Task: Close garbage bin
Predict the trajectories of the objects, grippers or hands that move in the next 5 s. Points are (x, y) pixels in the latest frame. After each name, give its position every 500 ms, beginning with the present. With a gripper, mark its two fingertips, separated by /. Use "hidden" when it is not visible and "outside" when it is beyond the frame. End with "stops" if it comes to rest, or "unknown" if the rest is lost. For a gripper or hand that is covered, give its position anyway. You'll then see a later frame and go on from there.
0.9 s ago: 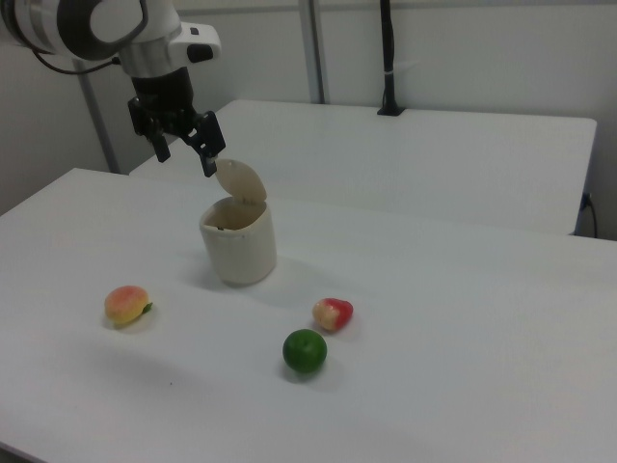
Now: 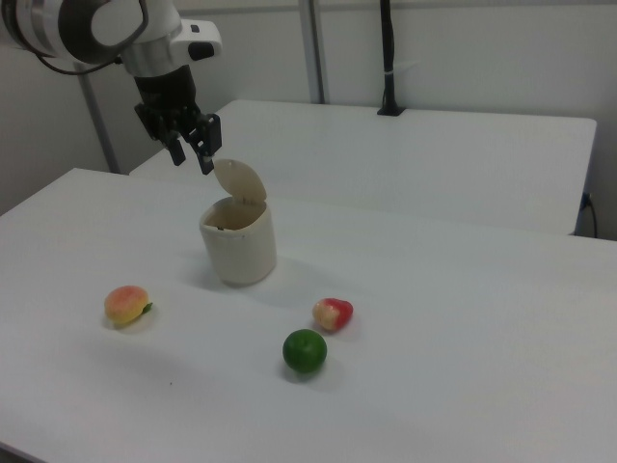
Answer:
cream garbage bin lid: (241, 181) (241, 181) (241, 181) (241, 181) (241, 182) (240, 182) (239, 191) (238, 202) (236, 212) stops
gripper: (209, 170)/(180, 162) (196, 161)/(196, 161) (211, 144)/(211, 144) (219, 117)/(219, 117) (231, 129)/(231, 128) (243, 155)/(243, 155) (239, 183)/(239, 183) (231, 201)/(231, 201) (219, 217)/(219, 217) stops

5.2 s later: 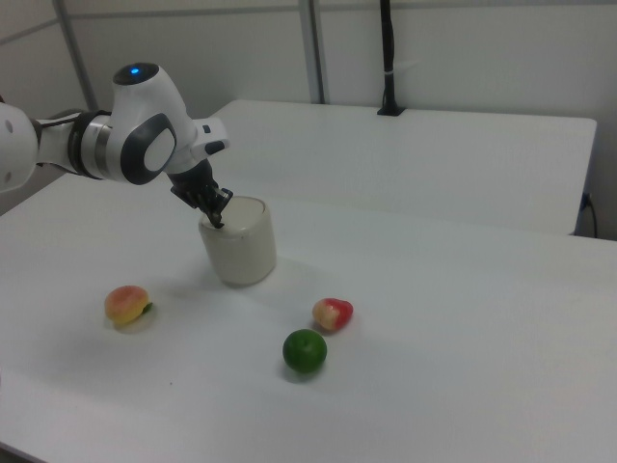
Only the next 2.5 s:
gripper: (218, 220)/(218, 220) (209, 209)/(208, 209) (176, 185)/(173, 185) (158, 180)/(132, 170) (184, 181)/(142, 171) (195, 176)/(154, 168)

